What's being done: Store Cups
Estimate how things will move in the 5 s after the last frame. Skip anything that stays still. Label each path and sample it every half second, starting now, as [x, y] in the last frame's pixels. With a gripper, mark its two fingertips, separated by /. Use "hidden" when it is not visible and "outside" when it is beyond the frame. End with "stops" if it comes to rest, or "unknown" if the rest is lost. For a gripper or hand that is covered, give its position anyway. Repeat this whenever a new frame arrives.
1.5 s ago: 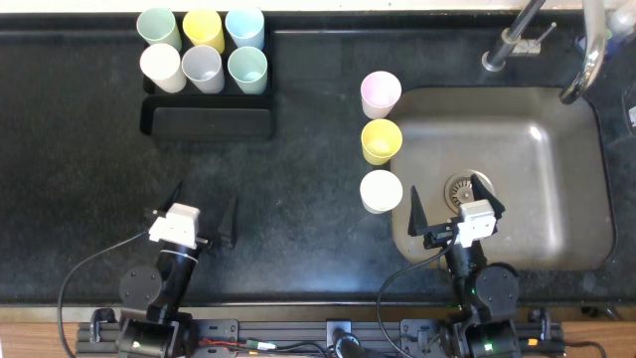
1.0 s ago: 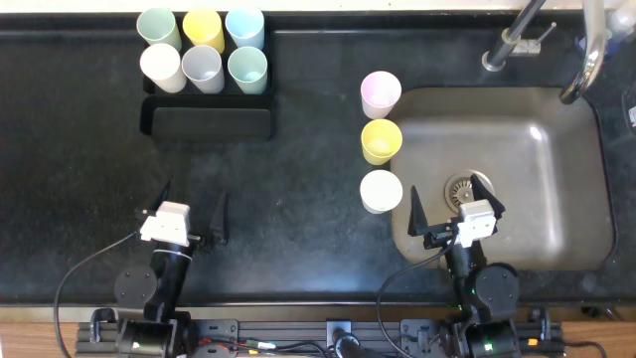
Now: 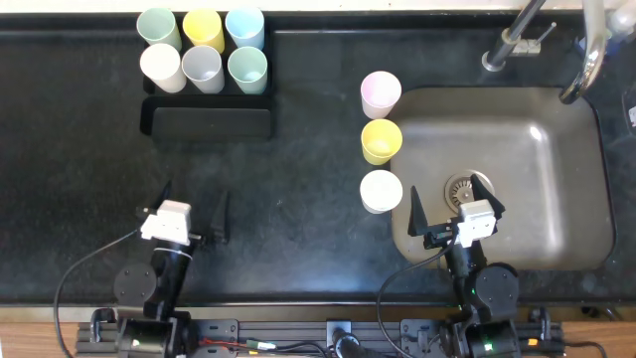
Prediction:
pink cup: [381, 94] [381, 94] [381, 94] [381, 94] [379, 93] [342, 72] [207, 25] [153, 95] [154, 100] [152, 105] [155, 109]
left gripper: [171, 180]/[228, 191] [249, 126]/[283, 148] [327, 72]/[339, 106] [356, 64]/[366, 94] [365, 66]/[374, 89] [330, 57]/[333, 63] [177, 22]/[185, 26] [131, 91]/[138, 93] [132, 96]/[139, 98] [129, 101]/[136, 103] [121, 101]/[141, 106]

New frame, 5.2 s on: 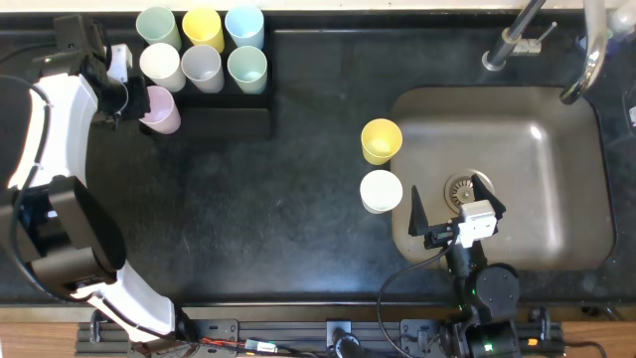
yellow cup: [381, 141] [381, 141] [381, 141] hidden [381, 141] [361, 104] [281, 84] [188, 97] [194, 102] [195, 106] [195, 109]
left gripper: [116, 99]/[145, 106] [217, 97]/[237, 116] [319, 95]/[328, 126] [377, 117]/[385, 149] [376, 116]/[380, 133] [352, 86]/[356, 96] [273, 76]/[276, 84] [185, 94]/[187, 102] [190, 96]/[192, 103] [191, 98]/[193, 105] [190, 95]/[193, 109]

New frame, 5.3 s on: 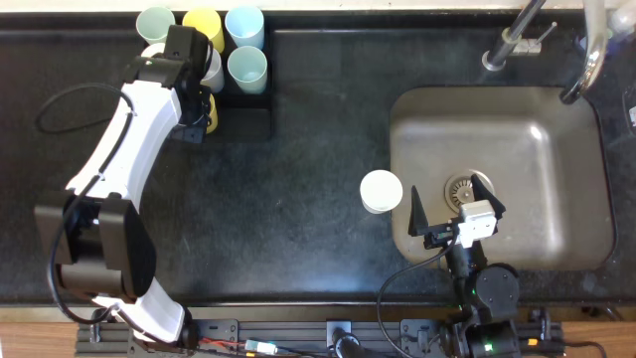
left gripper: [188, 89]/[194, 113] [185, 75]/[193, 101] [70, 0]/[173, 0] [99, 116]/[181, 121] [146, 167]/[212, 179] [171, 180]/[228, 193] stops
right gripper: [413, 186]/[472, 175] [413, 186]/[472, 175] [413, 186]/[472, 175] [413, 186]/[472, 175] [413, 186]/[472, 175] [413, 186]/[472, 175] [413, 186]/[472, 175] [413, 186]/[472, 175] [414, 186]/[473, 175] [421, 184]/[485, 175] [421, 183]/[486, 178]

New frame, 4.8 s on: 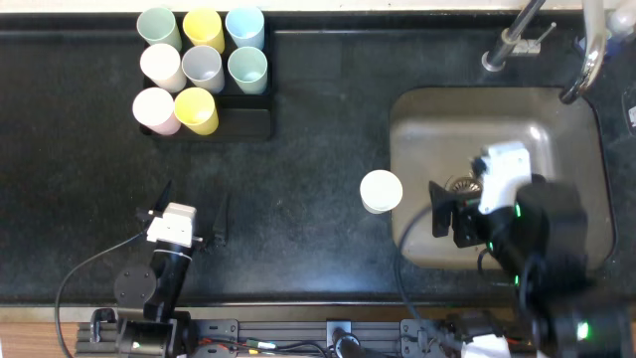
white cup: [381, 191] [381, 191] [381, 187] [382, 166] [383, 145] [330, 118] [257, 98] [258, 108] [261, 112] [260, 114] [254, 113]
right gripper: [430, 181]/[500, 174] [408, 186]/[465, 183] [390, 186]/[435, 187] [395, 167]/[424, 168] [399, 149]/[413, 148] [345, 121]/[352, 119] [269, 98]/[276, 95] [270, 106]/[277, 103] [273, 109]/[280, 106] [269, 112]/[283, 107] [265, 113]/[289, 104]

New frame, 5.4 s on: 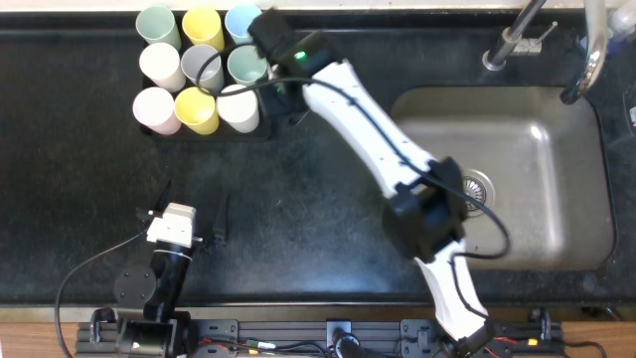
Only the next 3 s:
right gripper: [265, 108]/[296, 97] [369, 118]/[431, 108] [431, 147]/[507, 135] [427, 180]/[495, 167] [420, 181]/[485, 169] [418, 183]/[480, 172] [416, 185]/[477, 174]

